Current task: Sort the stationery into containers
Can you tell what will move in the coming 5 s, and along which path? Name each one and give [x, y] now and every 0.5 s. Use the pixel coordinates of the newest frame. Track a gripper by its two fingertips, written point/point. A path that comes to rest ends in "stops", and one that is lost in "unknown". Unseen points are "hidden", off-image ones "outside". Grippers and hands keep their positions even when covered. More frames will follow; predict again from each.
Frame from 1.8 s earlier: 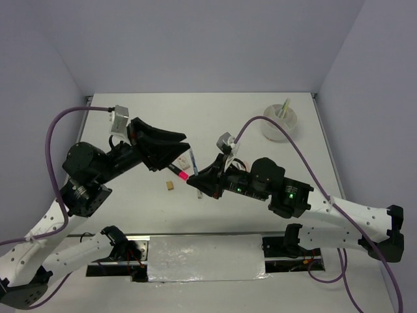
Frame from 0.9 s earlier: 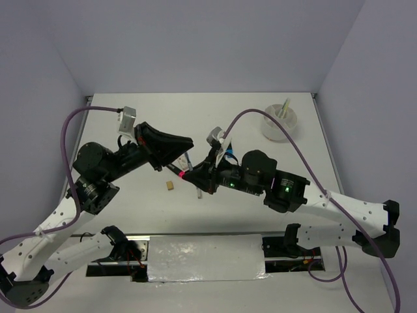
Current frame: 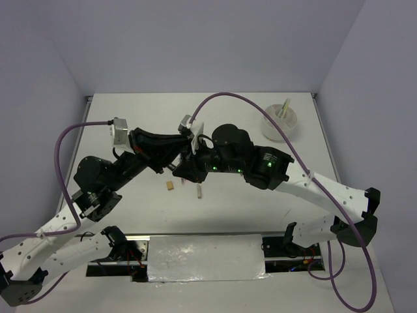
blue pen: [182, 165] [182, 154] hidden hidden hidden hidden [284, 110] stops
robot's left gripper: [191, 141]/[192, 141] [175, 129]/[191, 140] [136, 115]/[160, 110] [140, 165]/[164, 170] [142, 165]/[165, 171] [141, 165]/[165, 170] [139, 163]/[163, 167] [192, 160]/[214, 160] [233, 163]/[254, 164] [232, 171]/[250, 171] [234, 171]/[242, 171]
robot's right gripper: [173, 170]/[174, 169] [172, 160]/[173, 158] [213, 134]/[214, 134] [279, 96]/[281, 97] [284, 105]/[285, 106] [279, 106]/[289, 110] [280, 92]/[296, 99] [272, 128]/[293, 137] [280, 136]/[301, 145] [276, 140]/[297, 147] [275, 141]/[296, 148]

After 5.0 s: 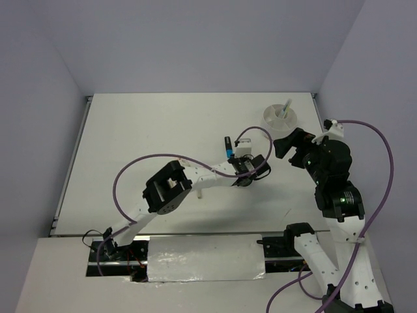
pink mini stapler: hidden [227, 166] [229, 169] [228, 169] [227, 169] [262, 130] [283, 104] hidden hidden hidden hidden
robot's left gripper: [234, 171]/[242, 171] [223, 166]/[230, 170] [227, 167]/[233, 174] [227, 166]/[233, 173] [224, 162]/[235, 175] [185, 159]/[208, 166] [159, 185]/[180, 193] [159, 190]/[178, 201] [157, 188]/[176, 198] stops
robot's right gripper: [275, 141]/[296, 148] [271, 138]/[288, 145] [235, 150]/[249, 154] [227, 157]/[236, 159] [225, 159]/[230, 160] [264, 118]/[270, 120] [286, 95]/[292, 98] [276, 76]/[280, 80] [276, 87]/[281, 90] [278, 91]/[282, 94] [284, 100]/[288, 103]

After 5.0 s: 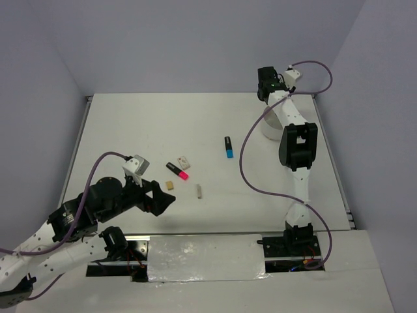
grey stick eraser: [199, 191] [199, 191] [199, 191] [199, 191] [199, 191] [199, 191] [199, 191] [205, 180] [251, 111] hidden hidden
robot's left gripper: [158, 186]/[175, 196] [158, 186]/[175, 197] [158, 185]/[175, 196] [152, 183]/[172, 190] [140, 183]/[162, 183] [124, 174]/[149, 173] [123, 174]/[148, 174] [124, 173]/[149, 174] [123, 173]/[148, 173] [125, 174]/[150, 175] [127, 173]/[152, 175]
robot's right gripper: [284, 100]/[288, 103] [283, 99]/[290, 104] [279, 90]/[290, 97] [258, 58]/[279, 66] [229, 156]/[239, 156] [195, 183]/[209, 180] [195, 190]/[202, 188] [203, 181]/[205, 181] [255, 105]/[257, 106] [267, 104]/[269, 104] [272, 107]/[274, 107]

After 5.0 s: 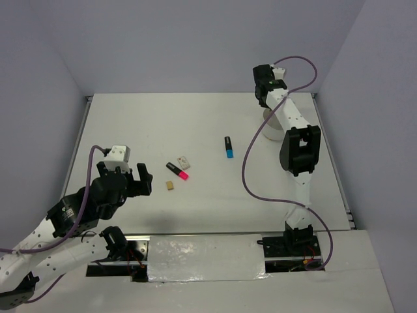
robot's left gripper: [127, 173]/[151, 175] [129, 173]/[153, 175] [129, 173]/[153, 175] [117, 174]/[142, 173] [104, 178]/[127, 172] [105, 177]/[129, 172] [106, 177]/[130, 172] [106, 177]/[130, 172] [108, 176]/[131, 172] [112, 175]/[136, 172] [112, 175]/[136, 172]
robot's right gripper: [272, 107]/[274, 107] [269, 106]/[277, 107] [247, 105]/[260, 106] [190, 153]/[196, 151] [163, 190]/[173, 184] [164, 188]/[174, 183] [169, 188]/[171, 186] [235, 107]/[239, 107] [267, 102]/[270, 102] [274, 108]/[278, 108] [270, 112]/[278, 111]

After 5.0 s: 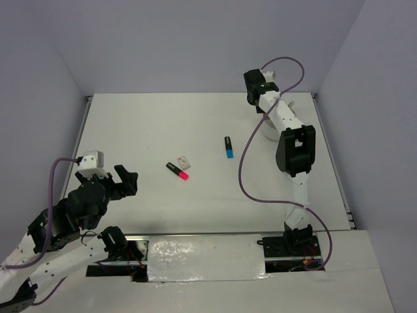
small white staple box: [184, 162] [184, 162] [184, 162] [184, 162] [184, 162] [184, 162] [185, 162] [198, 156] [215, 155] [230, 158] [240, 156]
robot's left gripper: [112, 175]/[136, 172] [112, 175]/[137, 172] [112, 175]/[137, 172] [121, 174]/[146, 171] [165, 157]/[185, 152] [175, 159]/[192, 155] [180, 161]/[189, 158] [188, 160]/[194, 157] [219, 152]/[225, 148] [230, 157]/[236, 153] [223, 147]/[241, 136]
robot's right gripper: [270, 112]/[278, 111] [267, 112]/[277, 111] [264, 97]/[278, 98] [245, 126]/[257, 125] [256, 153]/[268, 153] [254, 165]/[266, 165] [252, 166]/[264, 166] [245, 170]/[255, 170] [227, 168]/[237, 168] [231, 161]/[233, 161] [237, 160]/[240, 160]

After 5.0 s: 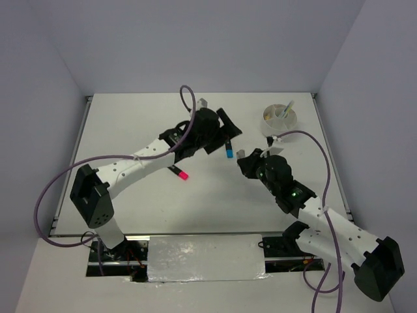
small white staple box: [240, 156] hidden hidden hidden [289, 124] hidden hidden hidden hidden hidden hidden
pink and black highlighter: [177, 171] [177, 171] [177, 171] [177, 171] [177, 171] [177, 171] [177, 171] [177, 171] [177, 171] [174, 171] [186, 173]
robot's left gripper: [222, 143]/[239, 131] [175, 151]/[196, 148] [148, 175]/[168, 183] [150, 175]/[169, 183] [149, 175]/[169, 183] [148, 174]/[169, 181] [149, 177]/[171, 170] [168, 166]/[184, 155] [167, 177]/[181, 166] [172, 174]/[176, 171] [185, 177]/[190, 172]
robot's right gripper: [240, 160]/[242, 160] [295, 139]/[297, 140] [298, 120]/[300, 122] [294, 120]/[296, 121] [292, 118]/[295, 120] [286, 111]/[294, 116] [236, 153]/[247, 154] [248, 163]/[258, 163] [247, 169]/[257, 169] [239, 174]/[248, 173] [217, 180]/[226, 178]

